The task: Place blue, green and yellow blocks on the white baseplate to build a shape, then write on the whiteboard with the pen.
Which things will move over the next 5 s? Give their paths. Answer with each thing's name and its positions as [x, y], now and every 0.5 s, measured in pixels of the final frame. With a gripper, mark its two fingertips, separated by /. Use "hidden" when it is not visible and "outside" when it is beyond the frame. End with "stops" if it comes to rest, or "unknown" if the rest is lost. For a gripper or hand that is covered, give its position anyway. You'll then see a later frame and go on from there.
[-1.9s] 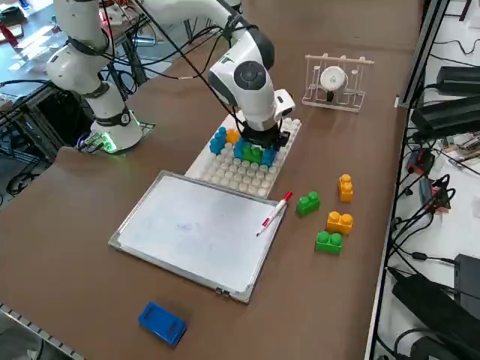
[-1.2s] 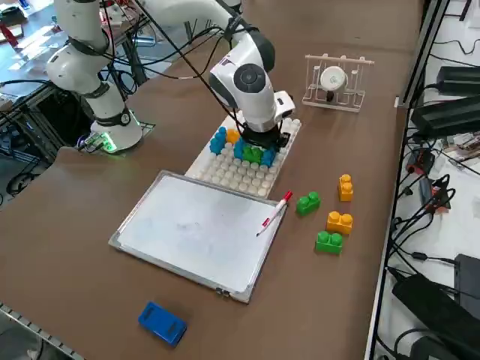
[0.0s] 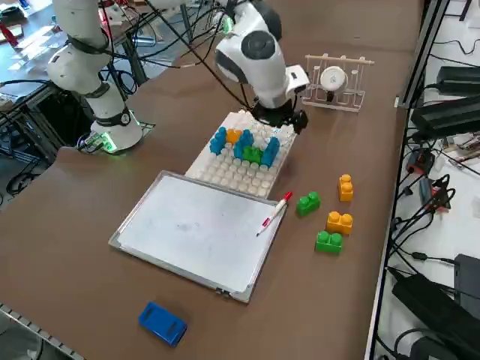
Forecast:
white marker pen with red cap: [275, 214] [275, 214] [275, 214] [275, 214] [275, 214] [275, 214] [275, 214] [275, 214] [277, 214] [273, 200] [269, 185]
gripper: [298, 134]/[273, 126] [297, 146]/[272, 137] [291, 180]/[263, 171] [282, 203]/[254, 194] [283, 204]/[255, 196] [285, 207]/[257, 199] [284, 212]/[258, 204] [282, 213]/[263, 208] [280, 212]/[274, 211] [280, 212]/[275, 211] [272, 187]/[266, 186]

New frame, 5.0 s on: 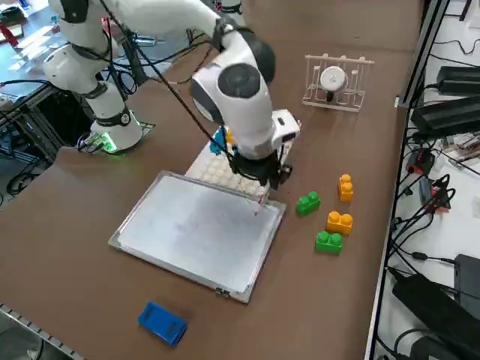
white marker pen with red cap: [269, 185] [236, 164] [218, 169] [200, 175] [190, 181] [189, 186] [188, 192] [204, 188] [219, 184] [227, 189] [224, 200]
gripper: [272, 187]/[266, 186] [241, 162]/[236, 161] [213, 156]/[208, 155] [197, 169]/[192, 168] [192, 181]/[187, 180] [189, 190]/[185, 188] [192, 189]/[188, 188] [201, 187]/[196, 185] [221, 179]/[216, 178] [234, 184]/[229, 183] [223, 202]/[218, 201]

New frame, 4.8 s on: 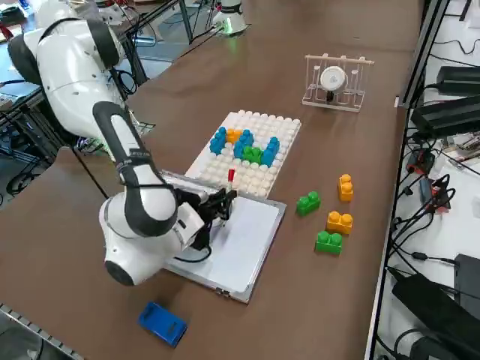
white marker pen with red cap: [228, 196] [219, 203] [222, 203] [236, 196] [250, 189] [253, 189] [245, 196] [256, 202] [268, 209] [279, 215] [277, 215]
gripper: [232, 193]/[227, 192] [217, 205]/[213, 203] [231, 195]/[226, 194] [250, 187]/[245, 186] [262, 180]/[257, 180] [254, 183]/[249, 183] [252, 192]/[246, 192] [282, 198]/[276, 197] [290, 202]/[284, 201] [283, 211]/[277, 210] [280, 213]/[274, 212]

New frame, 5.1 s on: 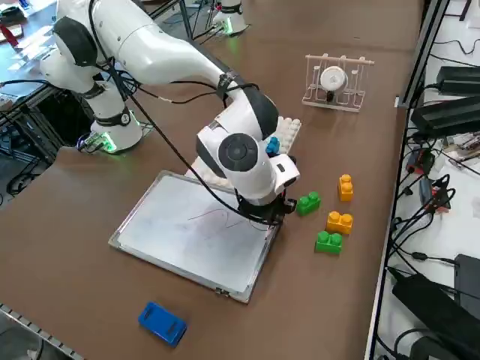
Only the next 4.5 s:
white marker pen with red cap: [277, 215] [269, 215] [261, 214] [257, 214] stops
gripper: [279, 213]/[273, 212] [263, 211]/[257, 210] [263, 212]/[252, 209] [275, 210]/[247, 202] [283, 176]/[253, 165] [270, 117]/[243, 103] [262, 78]/[244, 61] [252, 48]/[252, 31] [241, 47]/[256, 31] [237, 36]/[255, 20]

